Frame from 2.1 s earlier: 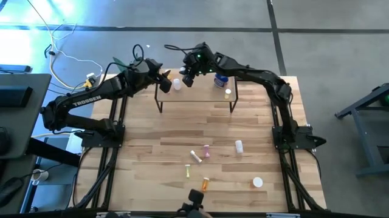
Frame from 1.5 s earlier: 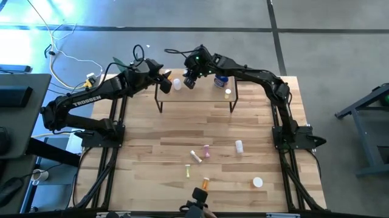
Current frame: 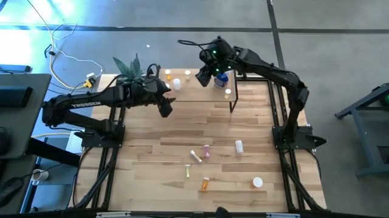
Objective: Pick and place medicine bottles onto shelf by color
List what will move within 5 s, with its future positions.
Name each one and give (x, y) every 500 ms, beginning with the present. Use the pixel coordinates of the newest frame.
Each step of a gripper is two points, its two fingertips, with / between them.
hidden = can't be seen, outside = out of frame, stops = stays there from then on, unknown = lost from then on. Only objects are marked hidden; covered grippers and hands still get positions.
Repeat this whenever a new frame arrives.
robot's left gripper: (171, 91)/(175, 99) (170, 96)/(173, 105) (167, 98)/(170, 107) (167, 98)/(170, 107) (165, 99)/(169, 108) (161, 104)/(165, 112) (156, 110)/(160, 117) stops
robot's right gripper: (196, 77)/(200, 72) (205, 97)/(209, 91) (215, 115)/(220, 109) (210, 128)/(216, 126) (201, 144)/(208, 141) (203, 147)/(209, 145) (203, 146)/(210, 145) (205, 146)/(209, 145) (205, 147)/(208, 146) (199, 132)/(202, 131) (191, 105)/(194, 103)

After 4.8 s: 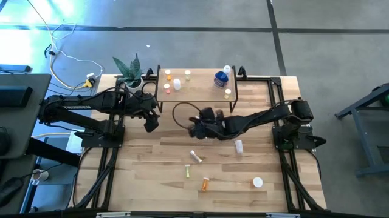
small pink pill bottle: hidden (191, 92) (186, 83) (177, 94) (177, 94) (179, 93) stops
robot's left gripper: (156, 108)/(159, 116) (155, 107)/(160, 115) (157, 106)/(161, 114) (156, 107)/(160, 115) (155, 106)/(160, 114) (156, 106)/(160, 114) (156, 106)/(160, 114) (156, 106)/(160, 114) (155, 107)/(159, 115) (153, 112)/(157, 120) (152, 121)/(155, 129)
robot's right gripper: (194, 117)/(198, 115) (188, 88)/(192, 86) (181, 80)/(184, 77) (173, 92)/(176, 89) (174, 91)/(177, 87) (175, 90)/(178, 87) (176, 90)/(180, 86) (176, 90)/(181, 85) (177, 97)/(182, 92) (181, 125)/(185, 119) (202, 135)/(207, 130)

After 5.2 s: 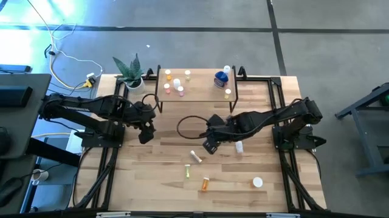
robot's right gripper: (209, 138)/(214, 133) (229, 153)/(234, 148) (248, 169)/(253, 163) (268, 178)/(272, 172) (275, 172)/(278, 166) (272, 173)/(275, 167) (266, 184)/(270, 175) (257, 187)/(262, 178) stops

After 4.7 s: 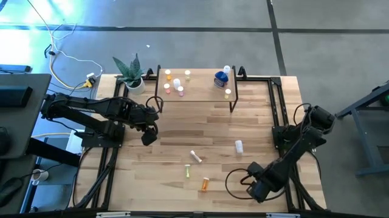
large orange bottle with white cap: (257, 182) hidden hidden (210, 134) (206, 108) (207, 98) (211, 95) (214, 92) (217, 90) stops
robot's left gripper: (153, 125)/(156, 133) (153, 125)/(156, 133) (153, 125)/(156, 134) (154, 122)/(156, 131) (155, 117)/(156, 127) (155, 116)/(156, 125) (155, 116)/(158, 125) (158, 115)/(161, 124) stops
robot's right gripper: (257, 186)/(263, 180) (253, 184)/(258, 179) (235, 173)/(240, 168) (215, 145)/(220, 140) (205, 111)/(211, 108) (209, 88)/(215, 84) (215, 85)/(220, 80) (217, 96)/(221, 90) (220, 97)/(223, 91) (220, 96)/(223, 90) (219, 94)/(223, 87)

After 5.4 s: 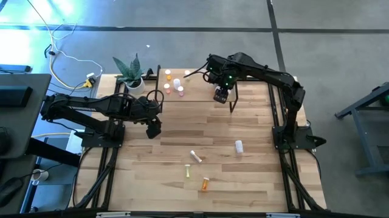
robot's right gripper: (219, 96)/(223, 90) (219, 96)/(221, 89) (217, 93)/(220, 85) (216, 93)/(220, 85) (214, 87)/(218, 79) (216, 86)/(220, 78) (232, 97)/(239, 92) (236, 122)/(244, 120) (236, 140)/(245, 140) (234, 146)/(242, 146) (236, 149)/(244, 149)

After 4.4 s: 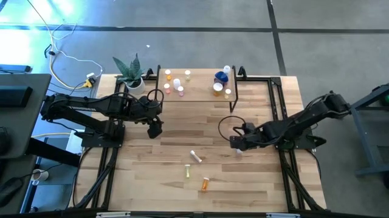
white medicine bottle: (239, 147) hidden hidden hidden (213, 147) (206, 140) (204, 131) (203, 131) (198, 132) (196, 130) (193, 130)
robot's left gripper: (159, 114)/(163, 123) (159, 114)/(163, 123) (159, 114)/(163, 123) (160, 123)/(162, 132) (169, 134)/(169, 142) (177, 139)/(178, 144) (185, 145)/(186, 147) (189, 143)/(190, 140) (192, 138)/(193, 134) (193, 135)/(195, 132) (196, 135)/(198, 133)
robot's right gripper: (234, 145)/(242, 145) (236, 149)/(244, 149) (237, 151)/(242, 151) (223, 154)/(227, 153) (212, 152)/(215, 149) (206, 147)/(207, 142) (205, 135)/(205, 129) (204, 131)/(202, 125) (199, 130)/(196, 126) (196, 129)/(194, 124) (195, 128)/(194, 124)

